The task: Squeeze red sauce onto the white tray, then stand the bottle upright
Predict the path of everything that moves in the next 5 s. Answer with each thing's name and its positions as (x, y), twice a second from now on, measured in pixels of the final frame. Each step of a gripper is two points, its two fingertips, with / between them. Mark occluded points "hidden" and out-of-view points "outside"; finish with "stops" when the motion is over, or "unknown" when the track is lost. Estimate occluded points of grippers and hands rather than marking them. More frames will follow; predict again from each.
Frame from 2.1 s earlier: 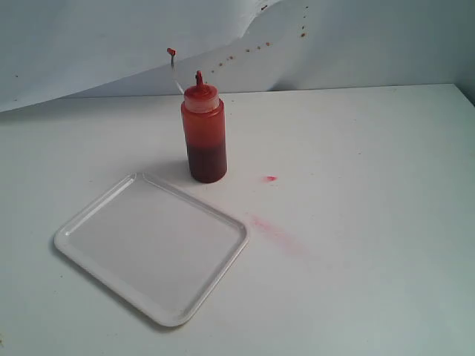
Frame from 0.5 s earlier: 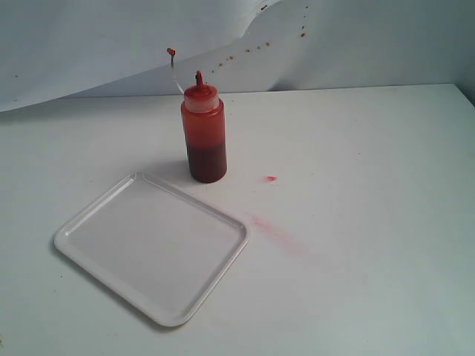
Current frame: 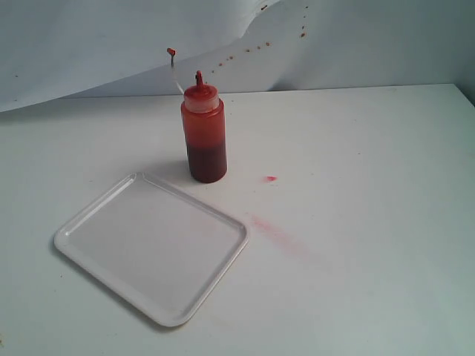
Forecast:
robot's left gripper: outside outside outside (41, 83)/(117, 89) (125, 117)/(184, 124) (158, 149)/(206, 158) (178, 128)/(223, 139) (180, 144)/(224, 154) (187, 147)/(229, 158) (187, 147)/(230, 158) (196, 149)/(225, 155)

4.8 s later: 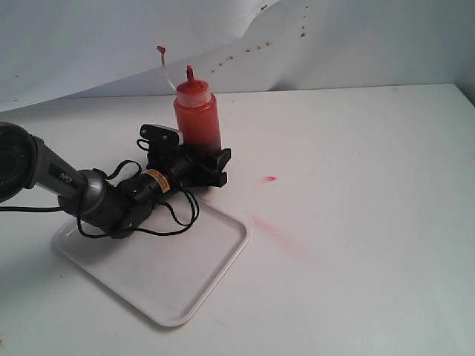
red sauce squeeze bottle: (200, 131) (202, 128) (105, 99) (44, 98) (49, 127) (50, 136) (56, 142) (69, 144) (82, 145) (87, 145) (87, 145)
robot's left gripper: (196, 149)/(225, 156) (198, 143)/(227, 153) (121, 107)/(156, 118) (40, 122)/(82, 144) (8, 142)/(43, 182) outside (34, 85)/(8, 130) (59, 89)/(28, 130) (63, 89)/(33, 130) stops
robot's right gripper: outside outside outside outside outside outside outside outside (455, 101)/(455, 101) (356, 100)/(356, 100) (271, 108)/(271, 106)

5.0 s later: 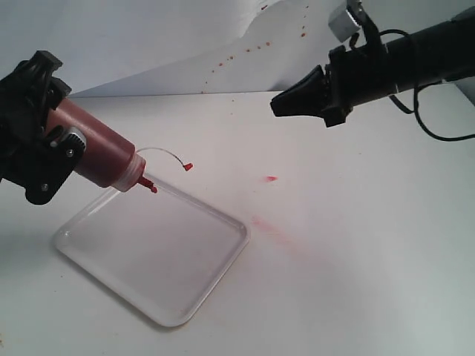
robot's right gripper: (271, 108)/(271, 106) (175, 150)/(193, 108) (110, 168)/(135, 114) (83, 160)/(119, 110) (74, 166)/(113, 118) (69, 174)/(108, 124) (74, 162)/(102, 128) (76, 165)/(102, 129) (71, 174)/(106, 124) (73, 172)/(108, 123) (78, 168)/(103, 135)

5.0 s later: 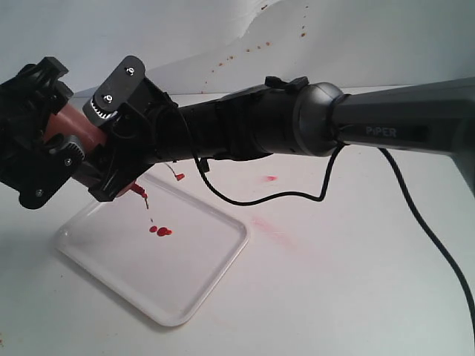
red sauce squeeze bottle: (83, 149) (83, 149) (85, 147) (85, 146) (85, 145) (85, 144) (84, 141) (83, 140) (92, 134) (114, 118) (104, 80)
robot's left gripper: (65, 90)/(31, 128) (64, 90)/(30, 128) (65, 90)/(31, 128) (65, 90)/(31, 128) (65, 90)/(31, 128) (64, 90)/(32, 128) (61, 88)/(29, 127) (60, 87)/(29, 127) (56, 86)/(38, 135) (79, 97)/(94, 150) (83, 92)/(118, 127)
robot's right gripper: (78, 168)/(103, 135) (76, 169)/(104, 133) (69, 177)/(113, 125) (80, 166)/(108, 132) (80, 166)/(108, 132) (72, 175)/(116, 124) (90, 169)/(137, 120) (120, 182)/(162, 128) (223, 179)/(223, 179) (286, 157)/(286, 157) (317, 136)/(317, 136)

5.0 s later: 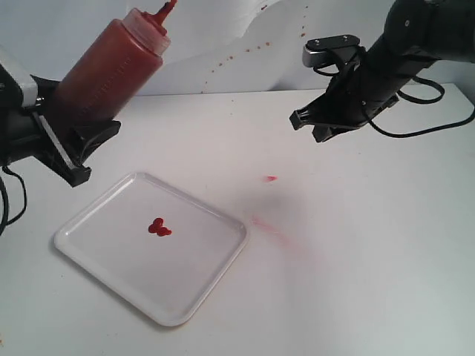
red sauce squeeze bottle: (104, 80) (105, 103) (107, 92) (138, 102) (169, 113) (168, 113) (167, 112) (177, 107) (201, 97) (225, 87) (234, 105)
robot's left gripper: (83, 92)/(118, 127) (91, 122)/(127, 142) (95, 109)/(130, 129) (145, 126)/(171, 150) (155, 128)/(181, 151) (154, 128)/(180, 149) (154, 128)/(180, 149) (154, 127)/(180, 149) (146, 114)/(185, 142) (144, 115)/(184, 143) (143, 118)/(183, 145)
robot's right gripper: (317, 136)/(317, 136) (331, 102)/(331, 102) (390, 120)/(390, 120) (326, 103)/(344, 102) (237, 83)/(295, 88) (162, 88)/(224, 97) (144, 76)/(204, 91) (151, 85)/(193, 94) (149, 95)/(192, 91) (198, 76)/(236, 67) (217, 90)/(252, 79)

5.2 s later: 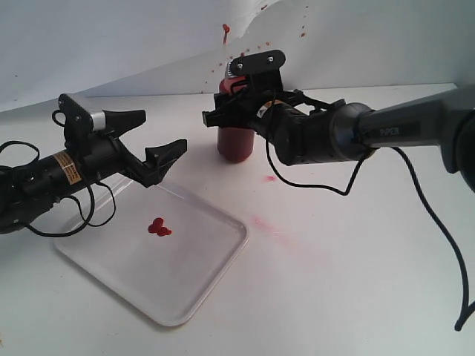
robot's left gripper: (143, 118)/(183, 145) (143, 118)/(183, 145) (143, 118)/(183, 145) (121, 121)/(162, 135) (79, 116)/(79, 116) (24, 153)/(24, 153) outside outside outside outside outside
robot's right gripper: (217, 97)/(253, 88) (217, 102)/(252, 93) (207, 101)/(259, 87) (212, 93)/(266, 77) (252, 76)/(255, 75) (387, 132)/(387, 132) (453, 182)/(453, 182) outside outside outside outside

